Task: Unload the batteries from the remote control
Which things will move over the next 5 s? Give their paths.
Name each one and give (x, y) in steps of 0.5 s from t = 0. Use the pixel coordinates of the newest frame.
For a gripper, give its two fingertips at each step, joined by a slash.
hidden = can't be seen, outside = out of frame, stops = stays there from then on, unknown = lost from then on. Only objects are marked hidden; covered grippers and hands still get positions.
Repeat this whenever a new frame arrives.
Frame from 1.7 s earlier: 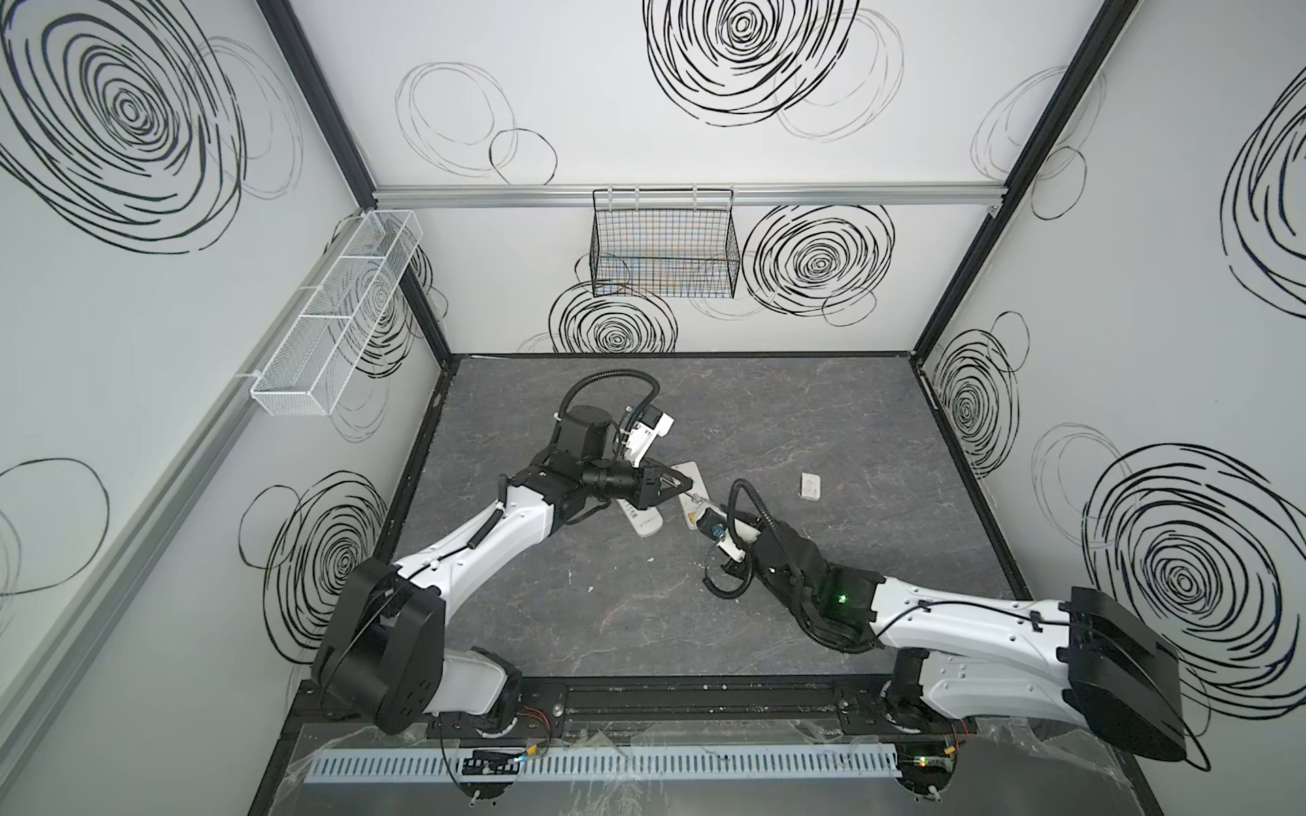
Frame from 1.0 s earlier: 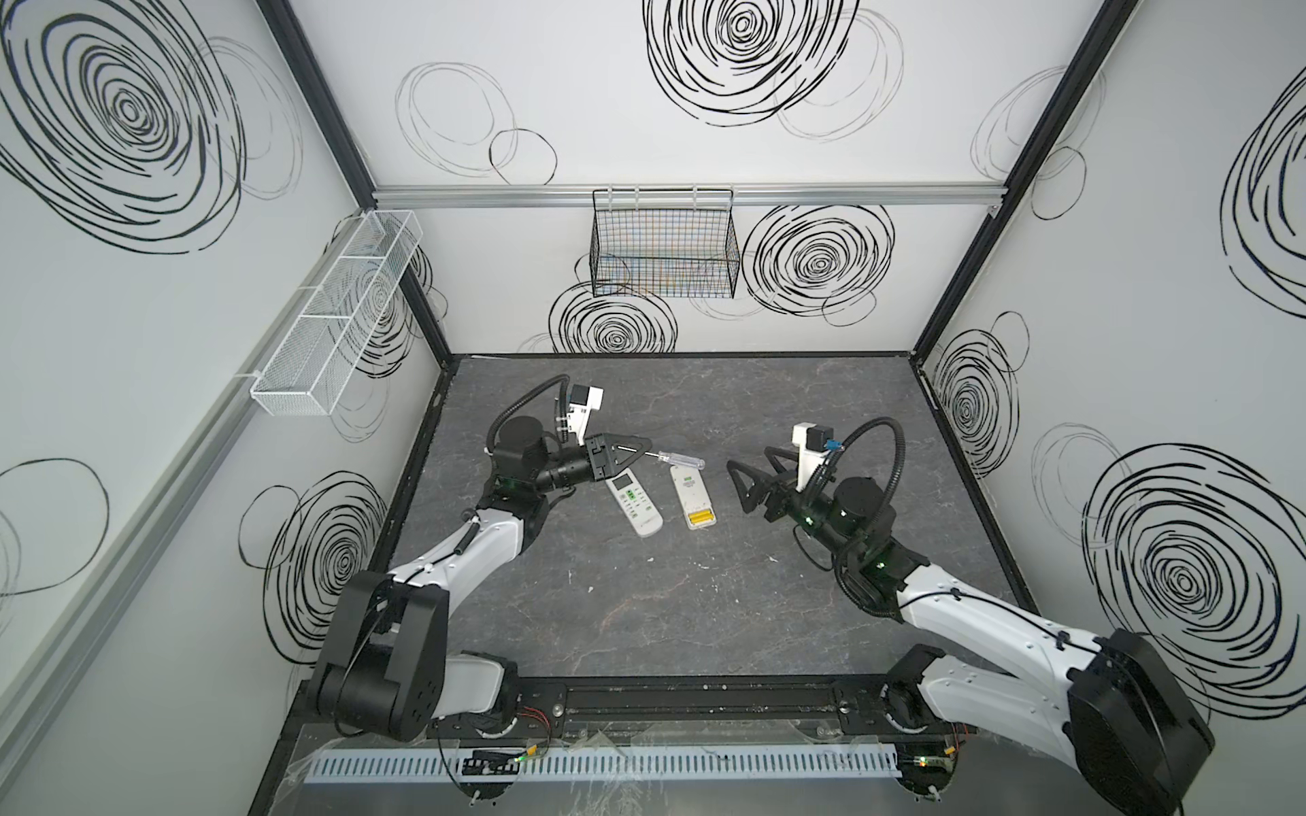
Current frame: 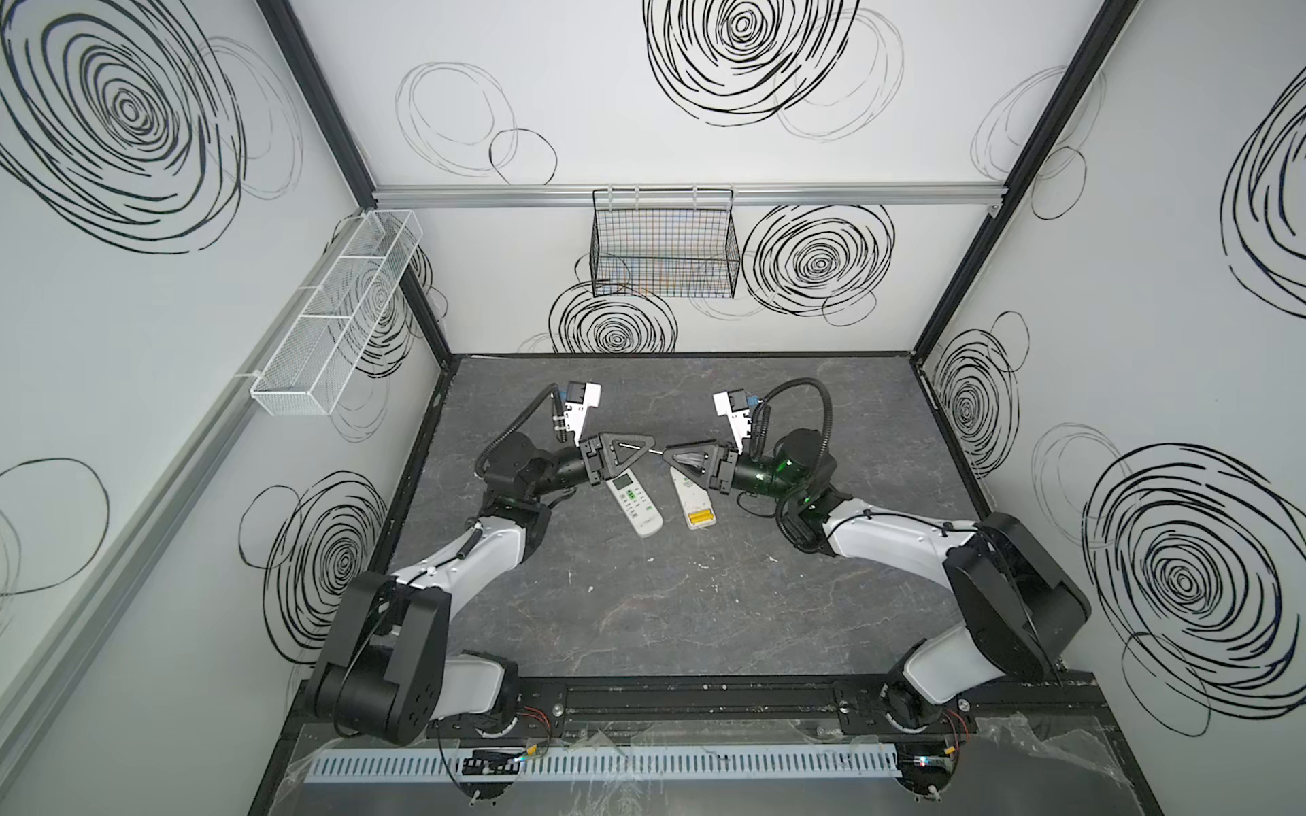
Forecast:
clear-handled screwdriver: (665, 453) (665, 453) (712, 458) (762, 464) (737, 474) (714, 483) (738, 472) (735, 481) (734, 495) stops
robot's left gripper: (653, 439)/(653, 439) (651, 438)/(652, 438) (645, 434)/(652, 434) (644, 449)/(674, 454) (628, 456)/(662, 466) (629, 468)/(666, 475) (640, 467)/(678, 478) (647, 483)/(682, 495) (651, 488)/(679, 500) (658, 485)/(679, 496) (664, 480)/(684, 492)
robot's right gripper: (664, 454)/(666, 451) (656, 453)/(657, 451) (694, 444)/(697, 443) (759, 466)/(765, 467) (730, 474)/(735, 474) (701, 485)/(707, 485) (733, 468)/(739, 464) (729, 478)/(735, 474) (731, 494)/(736, 490) stops

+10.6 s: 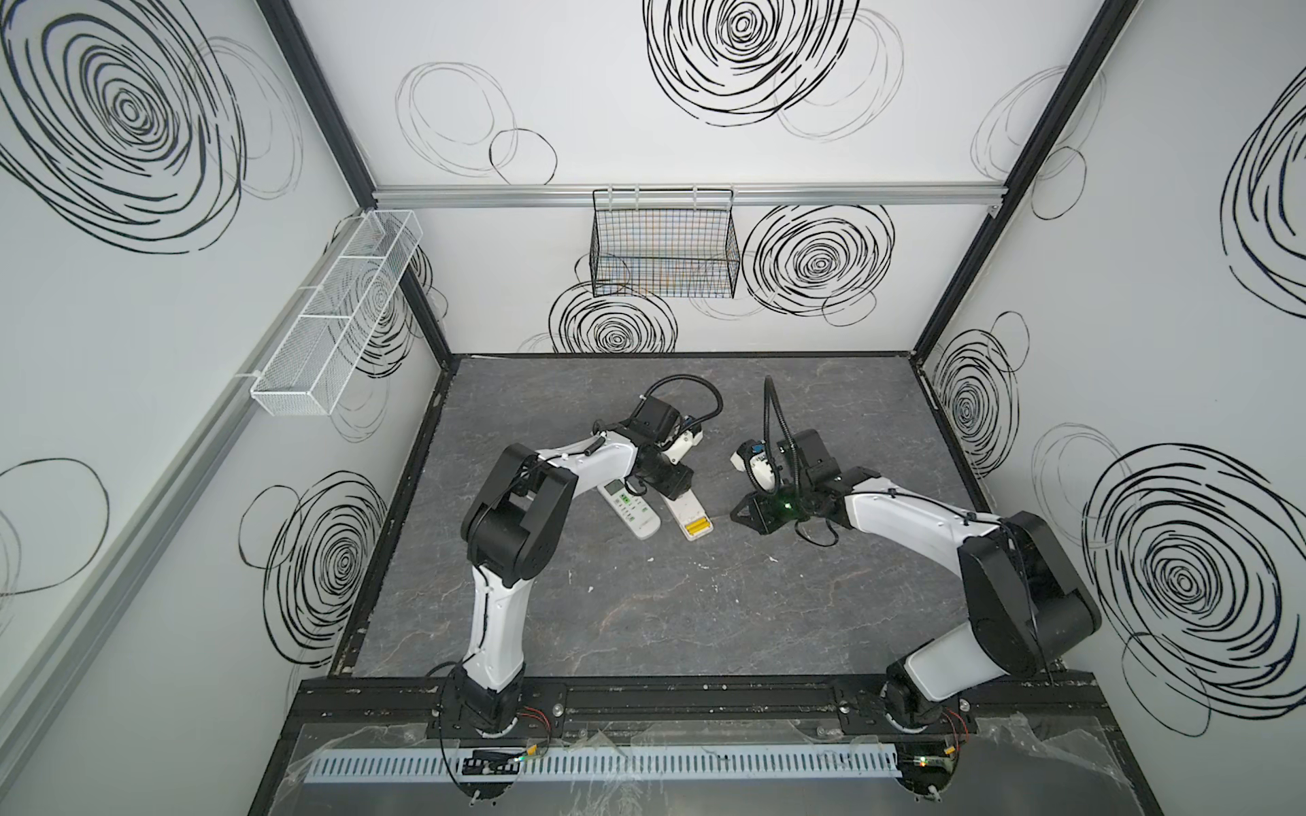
robot's left gripper: (670, 478)/(689, 491) (670, 478)/(689, 491) (670, 477)/(689, 491) (671, 477)/(689, 491) (670, 477)/(689, 491) (672, 476)/(690, 490) (677, 479)/(695, 494) (666, 486)/(683, 499) (649, 477)/(683, 501) (647, 469)/(679, 495) (670, 420)/(676, 462)
robot's right gripper: (732, 517)/(738, 514) (732, 520)/(737, 517) (730, 520)/(736, 516) (729, 520)/(735, 516) (728, 520)/(734, 516) (727, 521)/(733, 519) (716, 532)/(720, 531) (714, 537)/(718, 538) (728, 509)/(733, 508) (707, 542)/(712, 539) (709, 553)/(715, 551)

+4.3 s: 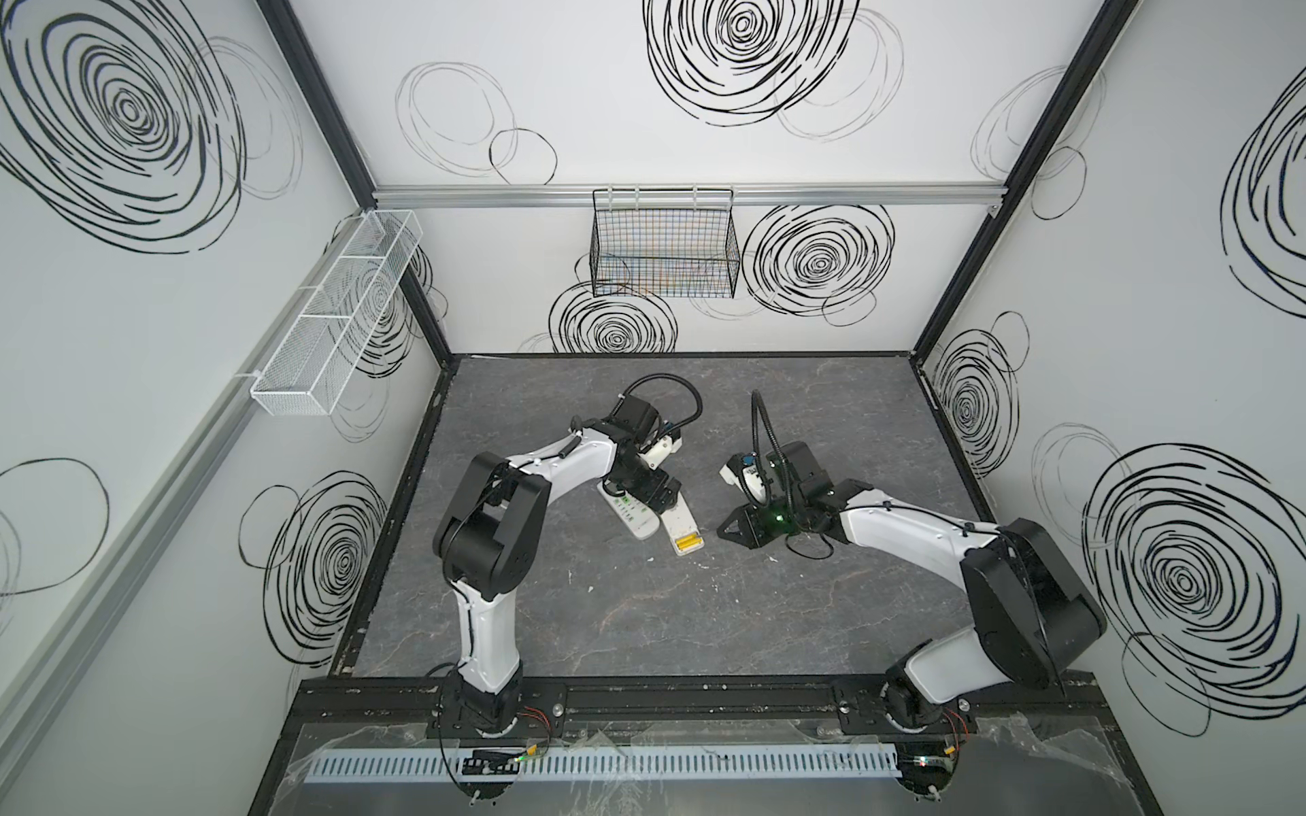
clear-handled screwdriver: (724, 532) (730, 533) (735, 534) (749, 520) (755, 526) (737, 555) (732, 547) (726, 540) (724, 533) (726, 526) (735, 517)
robot's left gripper: (641, 481)/(675, 504) (659, 424)/(676, 462) (681, 452)/(672, 493) (676, 496)/(657, 536) (669, 493)/(654, 530) (656, 495)/(647, 521) stops
robot's right gripper: (719, 533)/(724, 530) (700, 552)/(706, 550) (732, 536)/(738, 535) (748, 521)/(754, 519) (753, 528)/(758, 523) (733, 557)/(737, 550) (729, 538)/(734, 531) (720, 537)/(725, 530) (717, 543)/(721, 536) (721, 525)/(725, 517) (728, 523)/(732, 517)

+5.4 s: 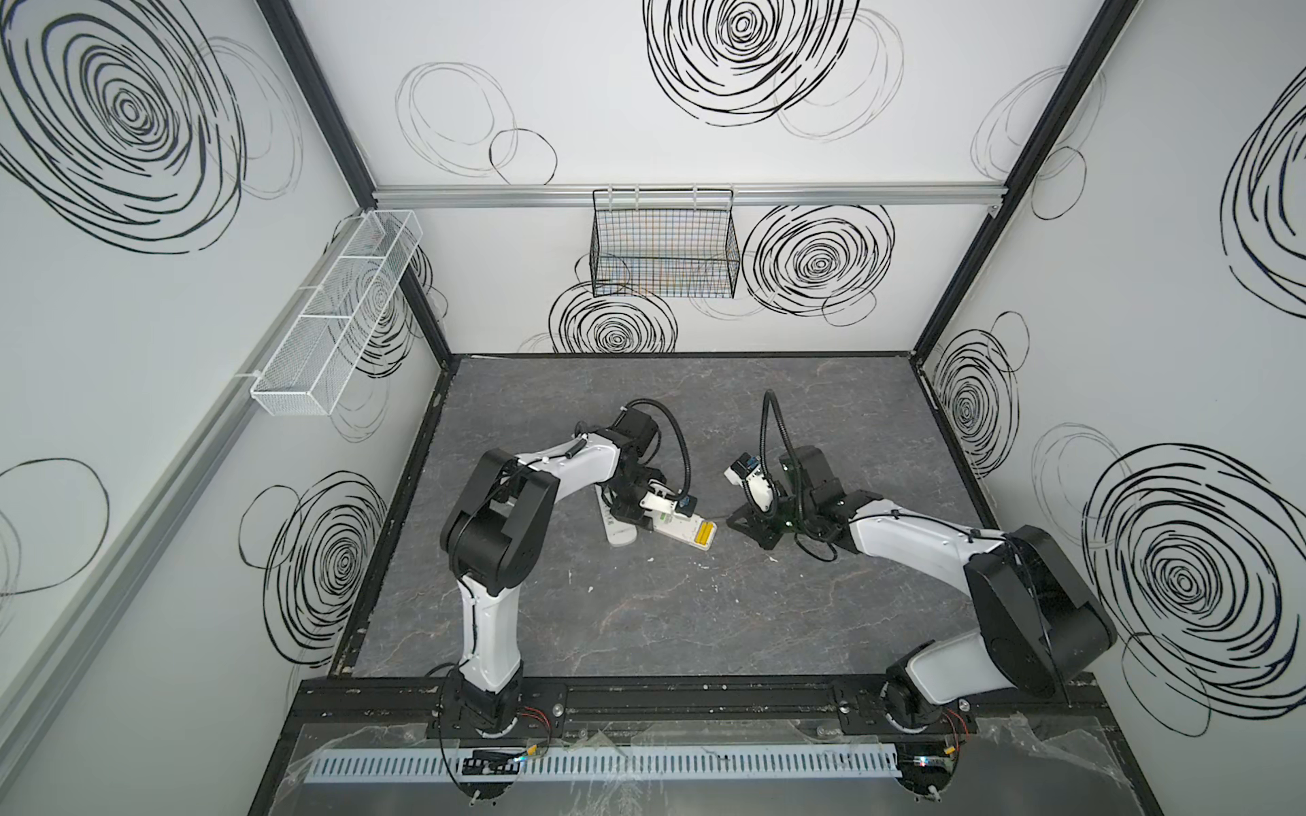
white remote with open battery compartment: (680, 524) (681, 526) (682, 526) (680, 543) (676, 558) (667, 567) (658, 576) (653, 581) stops
clear-handled screwdriver: (735, 518) (739, 520) (741, 523) (741, 530) (737, 540) (729, 553) (721, 565) (715, 573) stops
yellow battery: (706, 534) (706, 536) (706, 537) (704, 554) (698, 571) (690, 580) (681, 590) (675, 596) stops
robot's left gripper: (662, 503)/(652, 528) (662, 505)/(652, 530) (663, 506)/(652, 531) (662, 515)/(650, 539) (661, 542)/(645, 566) (653, 548)/(636, 573) (639, 550)/(621, 574) stops
robot's right gripper: (729, 523)/(734, 518) (735, 519)/(740, 514) (737, 528)/(742, 523) (739, 521)/(744, 517) (733, 543)/(738, 540) (725, 557)/(730, 553) (718, 568)/(722, 564) (714, 575)/(718, 570) (710, 574)/(714, 570) stops

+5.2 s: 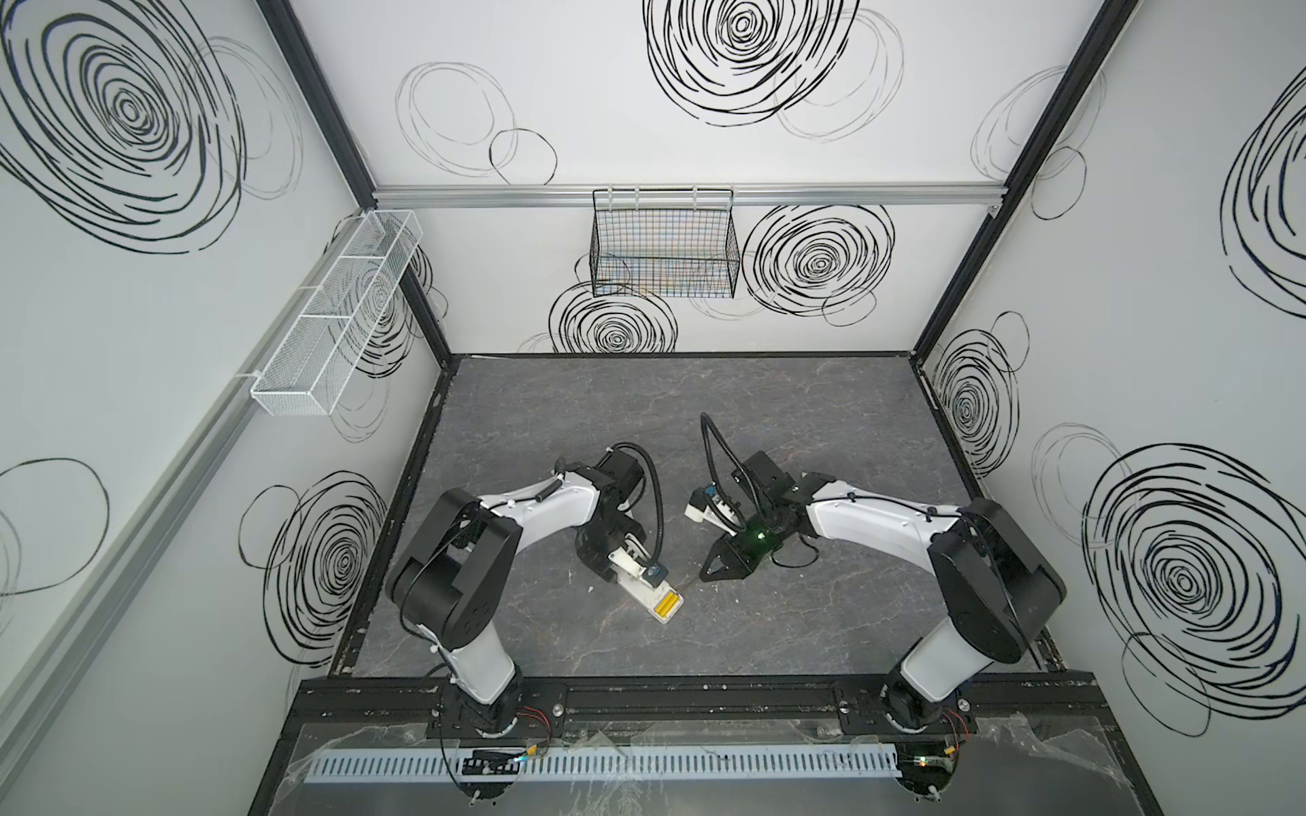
white remote with open battery compartment: (647, 588) (647, 590) (653, 588) (701, 534) (735, 494) (741, 551) (731, 519) (685, 474) (694, 484) (696, 491) (689, 493)
clear-handled screwdriver: (704, 577) (698, 575) (727, 545) (782, 497) (816, 480) (820, 481) (799, 491) (773, 488) (776, 518) hidden hidden
yellow battery: (667, 606) (665, 606) (675, 602) (727, 539) (759, 485) (733, 541) (710, 522) stops
robot's left gripper: (635, 556)/(616, 580) (635, 558)/(615, 581) (637, 557)/(620, 581) (679, 511)/(671, 538) (707, 484)/(712, 509) (710, 561)/(721, 578) (700, 531)/(711, 551) (653, 473)/(668, 494) (666, 480)/(677, 504) (675, 484)/(682, 510) (664, 491)/(672, 516)
robot's right gripper: (701, 580)/(705, 576) (695, 577)/(697, 574) (722, 545)/(726, 542) (779, 496)/(784, 496) (813, 478)/(819, 479) (817, 480)/(823, 481) (796, 494)/(802, 494) (768, 492)/(773, 492) (774, 506)/(781, 507) (781, 507)/(795, 507) (736, 541)/(757, 533)

